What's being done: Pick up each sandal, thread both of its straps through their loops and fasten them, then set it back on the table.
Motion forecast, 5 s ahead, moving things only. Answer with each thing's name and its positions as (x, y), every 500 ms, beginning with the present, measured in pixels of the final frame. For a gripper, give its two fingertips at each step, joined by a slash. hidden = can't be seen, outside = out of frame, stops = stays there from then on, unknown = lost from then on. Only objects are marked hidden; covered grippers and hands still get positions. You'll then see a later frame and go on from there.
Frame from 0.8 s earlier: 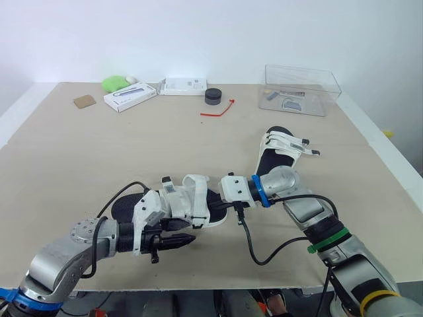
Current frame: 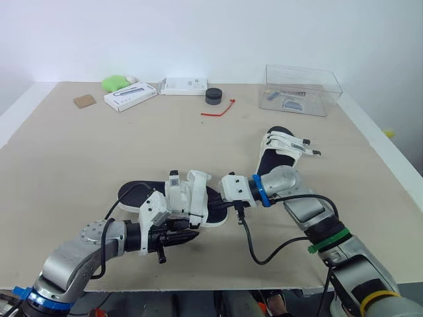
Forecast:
left gripper: (195, 223)/(200, 233) (199, 227)/(198, 230) (186, 269)/(184, 273) (171, 248)/(171, 286) (176, 233)/(176, 266) (186, 220)/(187, 239) (196, 207)/(197, 212) (195, 192)/(198, 198) (190, 177)/(197, 188) (185, 161)/(195, 177) (201, 167)/(205, 176)

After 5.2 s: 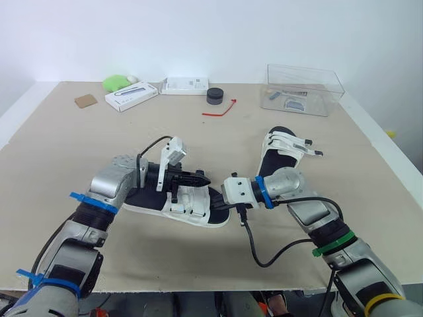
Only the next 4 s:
white and black strapped sandal: (176, 202) (174, 203) (176, 202) (176, 202) (178, 204) (180, 205) (175, 199) (144, 173) (112, 147)
left gripper: (210, 180)/(211, 182) (200, 180)/(201, 182) (174, 153)/(177, 159) (165, 159)/(168, 177) (172, 172)/(172, 200) (185, 179)/(179, 202) (188, 181)/(179, 194) (148, 155)/(147, 163) (108, 128)/(116, 131)
right gripper: (210, 205)/(211, 209) (210, 205)/(211, 209) (210, 198)/(212, 207) (243, 177)/(242, 196) (268, 167)/(265, 193) (271, 170)/(268, 197) (269, 169)/(265, 197) (256, 161)/(252, 189) (244, 153)/(239, 182)

